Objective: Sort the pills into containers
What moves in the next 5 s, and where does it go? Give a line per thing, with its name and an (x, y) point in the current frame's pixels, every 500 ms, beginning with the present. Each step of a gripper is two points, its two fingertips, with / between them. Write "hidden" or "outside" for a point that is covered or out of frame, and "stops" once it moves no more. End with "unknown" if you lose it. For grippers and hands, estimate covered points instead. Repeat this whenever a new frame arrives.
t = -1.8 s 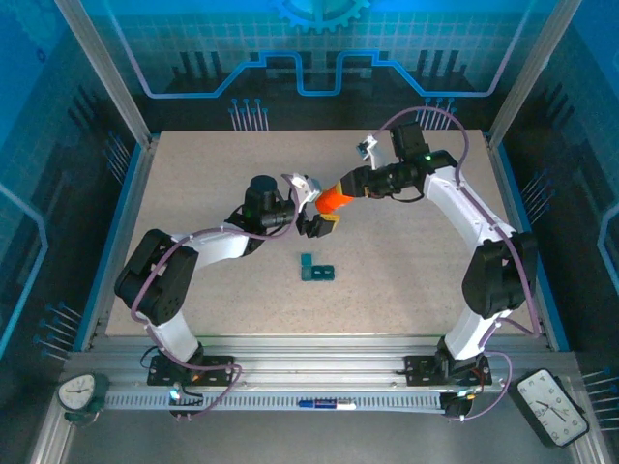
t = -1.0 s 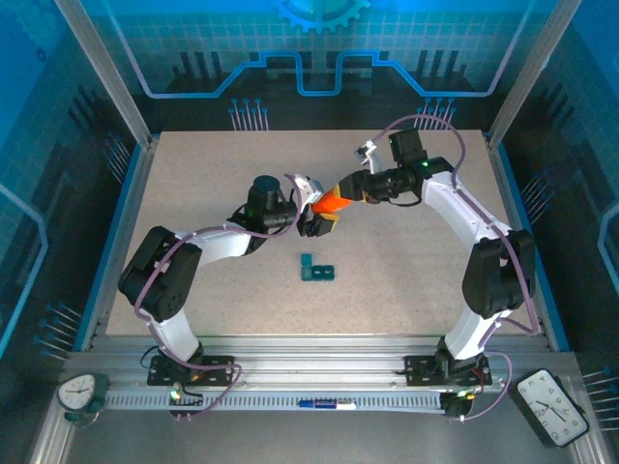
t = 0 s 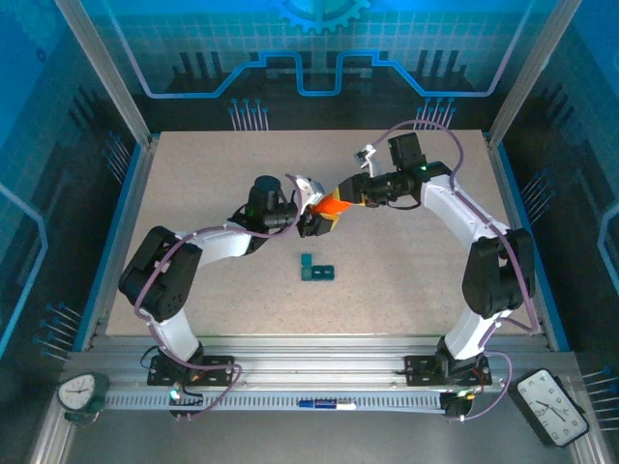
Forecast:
robot's right gripper: (335, 197)/(343, 200) (349, 195)/(364, 202) (357, 189)/(374, 201) (338, 184)/(354, 195) (339, 188)/(349, 194) (336, 186)/(347, 185) (349, 175)/(363, 189) (339, 187)/(351, 198) (337, 188)/(345, 193) (343, 175)/(352, 180) (354, 177)/(368, 193)

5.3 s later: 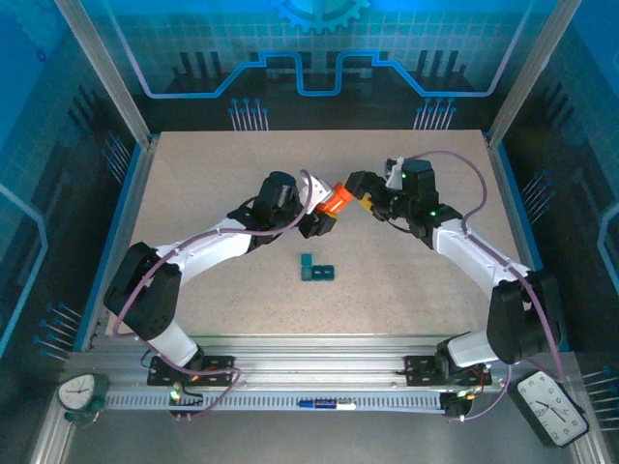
robot's right gripper: (345, 184)/(359, 199) (338, 186)/(348, 196) (336, 185)/(344, 187) (347, 172)/(362, 181) (338, 180)/(354, 193) (337, 184)/(345, 190) (337, 180)/(345, 183) (357, 169)/(371, 184) (344, 185)/(360, 200) (338, 188)/(350, 200) (339, 183)/(345, 187)

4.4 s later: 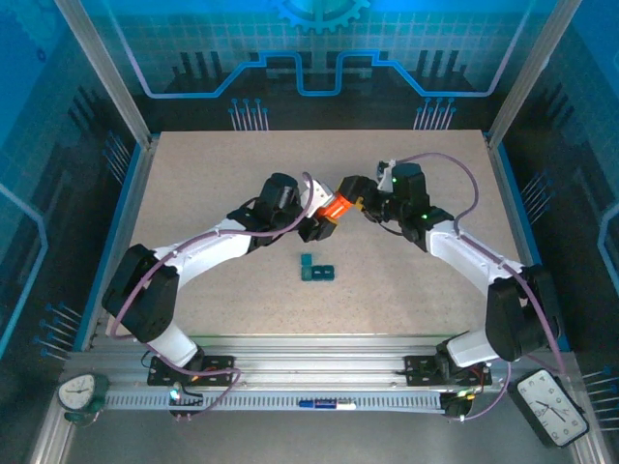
robot's right gripper: (338, 188)/(351, 200) (339, 184)/(345, 189) (346, 176)/(354, 184) (354, 180)/(368, 195) (341, 188)/(355, 201) (340, 189)/(347, 195) (340, 184)/(348, 188) (349, 175)/(365, 189) (341, 188)/(355, 202) (340, 188)/(348, 196) (338, 179)/(348, 184)

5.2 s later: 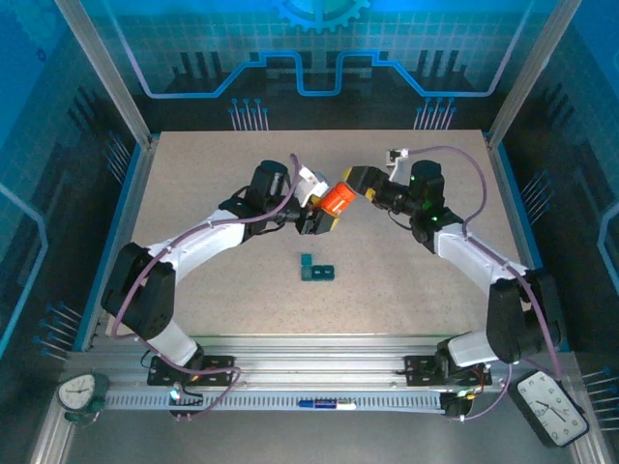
robot's right gripper: (345, 174)/(357, 184) (345, 183)/(361, 198) (339, 185)/(354, 198) (342, 184)/(349, 191) (337, 183)/(343, 184) (350, 167)/(367, 177) (347, 179)/(367, 193) (341, 184)/(355, 195) (341, 182)/(350, 186) (341, 179)/(347, 177) (347, 177)/(351, 177)

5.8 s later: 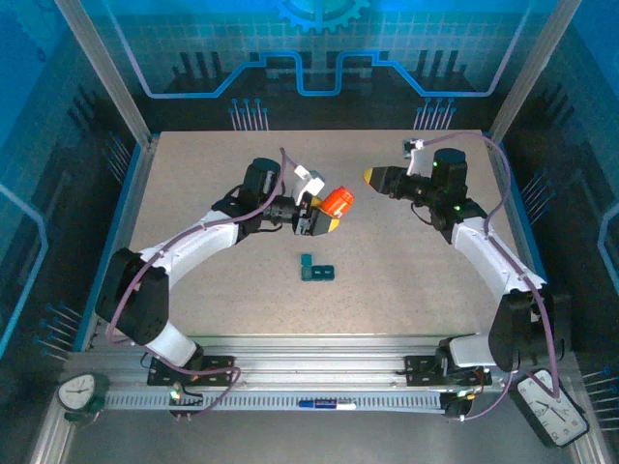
orange pill bottle: (335, 205) (323, 207) (313, 211) (311, 212) (307, 213) (298, 229) (295, 248) (294, 266) (293, 284) stops
orange bottle cap: (372, 181) (377, 227) (377, 247) (378, 253) (379, 255) (379, 255) hidden hidden hidden hidden hidden
robot's left gripper: (331, 213)/(337, 222) (319, 214)/(327, 224) (309, 219)/(319, 228) (307, 220)/(317, 229) (304, 220)/(314, 228) (295, 236)/(305, 244) (288, 264)/(299, 270) (286, 277)/(298, 283) (283, 291)/(297, 296) stops
robot's right gripper: (367, 173)/(376, 173) (376, 228)/(388, 231) (378, 239)/(392, 242) (372, 243)/(393, 247) (368, 240)/(393, 245) (351, 238)/(376, 238) (337, 255)/(360, 251) (327, 259)/(350, 253) (325, 263)/(348, 256) (326, 267)/(349, 260) (327, 268)/(350, 261)

